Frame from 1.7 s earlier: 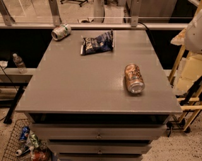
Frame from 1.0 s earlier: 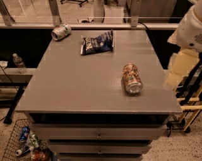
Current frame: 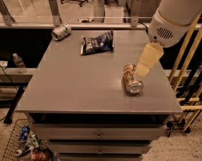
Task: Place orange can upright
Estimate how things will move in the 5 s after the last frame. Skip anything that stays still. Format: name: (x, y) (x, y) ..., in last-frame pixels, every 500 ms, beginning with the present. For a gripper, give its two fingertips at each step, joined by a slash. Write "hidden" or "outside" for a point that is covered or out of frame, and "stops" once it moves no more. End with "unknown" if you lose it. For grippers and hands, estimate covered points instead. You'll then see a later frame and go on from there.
orange can: (133, 79) (134, 79) (133, 79) (133, 79) (133, 79) (133, 79) (134, 78) (136, 75) (135, 67) (131, 62) (126, 61)
robot gripper: (138, 78)/(152, 61) (124, 77)/(153, 61) (117, 75)/(153, 63) (114, 72)/(155, 66) (113, 72)/(155, 69) (119, 77)/(146, 74) (122, 78)/(142, 74) (123, 74)/(140, 69) (122, 65)/(136, 59) (120, 60)/(129, 53) (114, 60)/(122, 52)

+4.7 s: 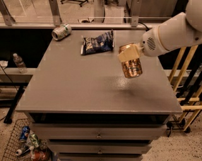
orange can: (130, 61) (123, 62) (116, 63) (111, 64) (111, 65) (112, 66) (112, 69) (111, 69) (110, 70) (110, 70) (112, 68)
robot gripper: (119, 58)/(127, 51) (112, 61)/(120, 53) (106, 63)/(112, 54) (101, 65)/(108, 55) (102, 66)/(108, 56) (102, 67)/(109, 56) (102, 69)/(109, 58) (101, 70)/(108, 59) (100, 72)/(107, 59) (100, 72)/(107, 59) (103, 69)/(110, 58)

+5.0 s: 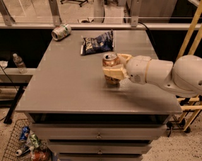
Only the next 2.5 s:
orange can: (112, 68) (112, 69) (112, 70) (112, 70) (110, 72) (111, 74)
robot gripper: (103, 69)/(110, 58) (103, 70)/(110, 59) (103, 71)/(111, 59) (103, 71)/(111, 60) (100, 74)/(109, 61) (98, 82)/(116, 55)

